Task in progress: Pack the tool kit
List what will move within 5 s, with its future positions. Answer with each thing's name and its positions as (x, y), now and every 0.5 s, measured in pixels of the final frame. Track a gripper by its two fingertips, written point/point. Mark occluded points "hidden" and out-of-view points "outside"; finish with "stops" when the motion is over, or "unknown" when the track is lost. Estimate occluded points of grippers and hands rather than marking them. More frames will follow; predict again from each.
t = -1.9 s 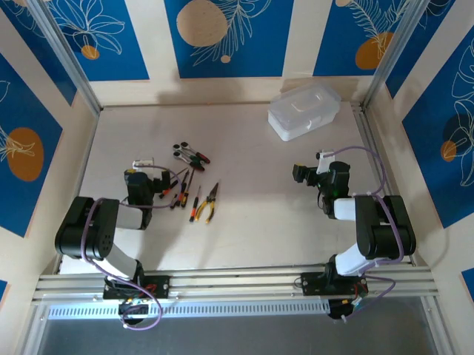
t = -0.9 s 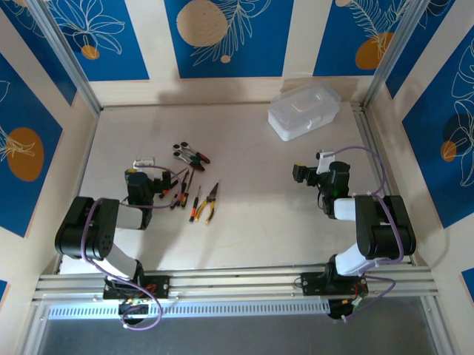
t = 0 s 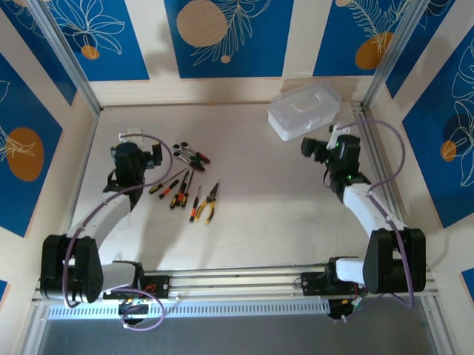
clear plastic toolbox: (304, 112) (304, 112) (304, 111) (304, 111) (305, 111) (296, 123) (289, 134) (289, 138) (287, 141) (279, 144) (276, 147)
robot's left gripper: (124, 148)/(153, 145) (133, 148)/(161, 146) (134, 157)/(162, 155) (135, 160)/(162, 159) (136, 163)/(163, 162) (139, 164)/(166, 164) (174, 166)/(200, 172) (226, 162)/(249, 172) (247, 163)/(270, 171) (228, 155)/(251, 160) (210, 142)/(233, 146)
robot's right gripper: (309, 141)/(335, 144) (326, 95)/(345, 109) (307, 107)/(323, 124) (310, 107)/(323, 124) (313, 105)/(322, 120) (306, 117)/(315, 129) (279, 146)/(292, 157) (308, 99)/(329, 112) (298, 111)/(318, 121) (295, 145)/(313, 157) (290, 90)/(312, 95)

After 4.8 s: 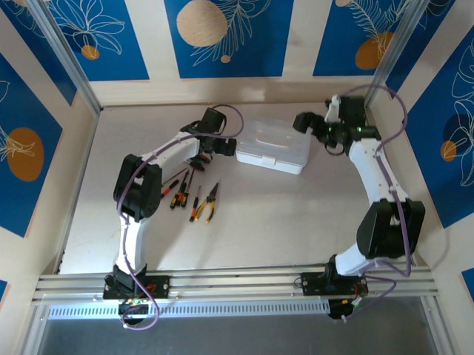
clear plastic toolbox: (273, 146) (279, 149) (286, 155) (289, 161) (289, 165) (289, 165) (284, 165) (272, 166) (265, 166) stops
robot's left gripper: (207, 145)/(231, 149) (212, 142)/(235, 146) (221, 138)/(244, 141) (229, 133)/(252, 137) (231, 136)/(253, 140) (219, 154)/(241, 156) (218, 162)/(239, 163) (218, 161)/(239, 163) (218, 160)/(240, 161) (218, 159)/(240, 160) (223, 151)/(244, 152)
robot's right gripper: (296, 125)/(317, 135) (274, 104)/(293, 106) (279, 138)/(299, 140) (258, 159)/(280, 160) (276, 130)/(300, 131) (287, 156)/(311, 155) (289, 154)/(306, 156) (278, 155)/(287, 163) (277, 159)/(284, 171) (279, 158)/(289, 172) (281, 147)/(294, 157)

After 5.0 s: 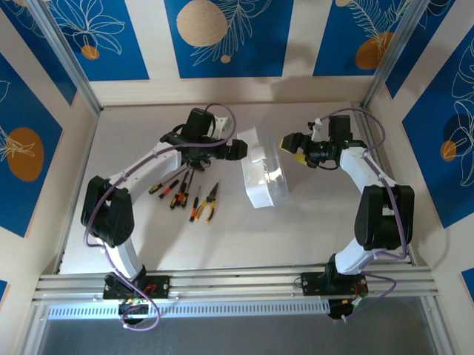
robot's left gripper: (224, 151)/(245, 152) (243, 156)/(262, 150) (250, 161)/(267, 152) (252, 157)/(269, 146) (254, 154)/(270, 142) (259, 149)/(272, 138) (255, 149)/(265, 141) (248, 168)/(259, 158) (241, 168)/(255, 160) (216, 160)/(236, 156) (209, 167)/(230, 165)
robot's right gripper: (280, 147)/(294, 157) (272, 154)/(282, 159) (275, 153)/(278, 155) (275, 150)/(277, 151) (274, 149)/(276, 150) (274, 146)/(276, 147) (273, 146)/(275, 147) (261, 155)/(261, 155) (265, 146)/(283, 150) (272, 158)/(296, 158) (270, 161)/(288, 162)

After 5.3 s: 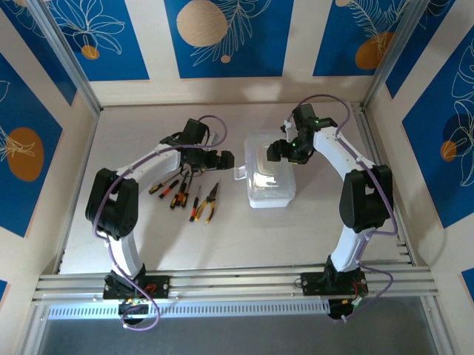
clear plastic toolbox: (270, 169) (270, 167) (270, 165) (272, 163) (273, 163) stops
robot's left gripper: (209, 167)/(230, 165) (223, 160)/(242, 157) (251, 152)/(267, 151) (258, 152)/(273, 149) (266, 148)/(281, 145) (271, 145)/(286, 143) (272, 144)/(287, 142) (272, 144)/(287, 141) (243, 138)/(260, 135) (223, 163)/(244, 164) (227, 175)/(248, 176)
robot's right gripper: (272, 160)/(288, 162) (279, 156)/(291, 161) (281, 154)/(291, 160) (280, 153)/(293, 160) (293, 144)/(314, 150) (280, 177)/(307, 170) (272, 185)/(298, 171) (271, 182)/(297, 170) (276, 177)/(297, 168) stops

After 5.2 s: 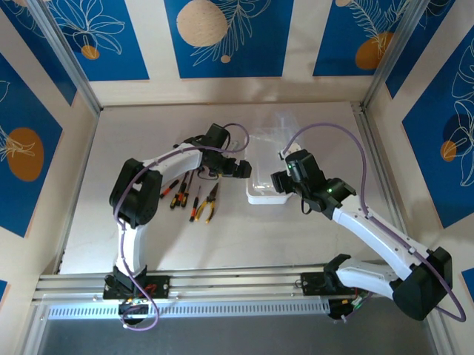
clear plastic toolbox: (273, 159) (281, 160) (289, 165) stops
yellow-handled pliers: (209, 203) (209, 203) (209, 203) (209, 203) (209, 203) (209, 202) (208, 200) (208, 199) (231, 176) (253, 153) (259, 151)
robot's left gripper: (227, 175)/(248, 176) (228, 175)/(248, 177) (228, 176)/(248, 177) (201, 166)/(225, 171) (188, 203)/(200, 206) (197, 207)/(205, 210) (201, 208)/(204, 209) (204, 204)/(205, 204) (228, 165)/(229, 165) (252, 157)/(253, 157) (256, 154)/(256, 154)
robot's right gripper: (280, 174)/(301, 167) (305, 166)/(328, 165) (318, 175)/(342, 177) (300, 168)/(329, 168) (288, 171)/(316, 169) (287, 172)/(315, 170) (288, 172)/(315, 171) (287, 170)/(314, 169) (266, 165)/(286, 163) (258, 146)/(267, 147) (262, 142)/(262, 142)

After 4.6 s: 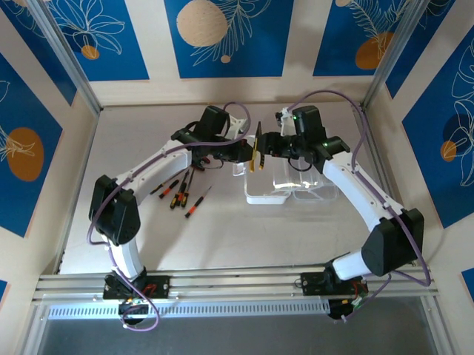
yellow-handled pliers: (258, 148) (259, 152) (261, 155) (260, 159) (256, 164) (250, 168) (254, 169) stops
robot's left gripper: (254, 157)/(254, 157) (256, 153)/(256, 153) (210, 149)/(229, 146) (174, 169)/(198, 167) (174, 171)/(198, 170) (174, 172)/(198, 170) (175, 173)/(199, 171) (168, 162)/(181, 160) (169, 158)/(182, 156) (170, 159)/(182, 156) (172, 159)/(178, 158)
robot's right gripper: (257, 145)/(266, 146) (262, 142)/(262, 142) (272, 145)/(273, 146) (261, 164)/(262, 165) (255, 166)/(257, 166) (250, 161)/(256, 162) (239, 153)/(258, 154) stops

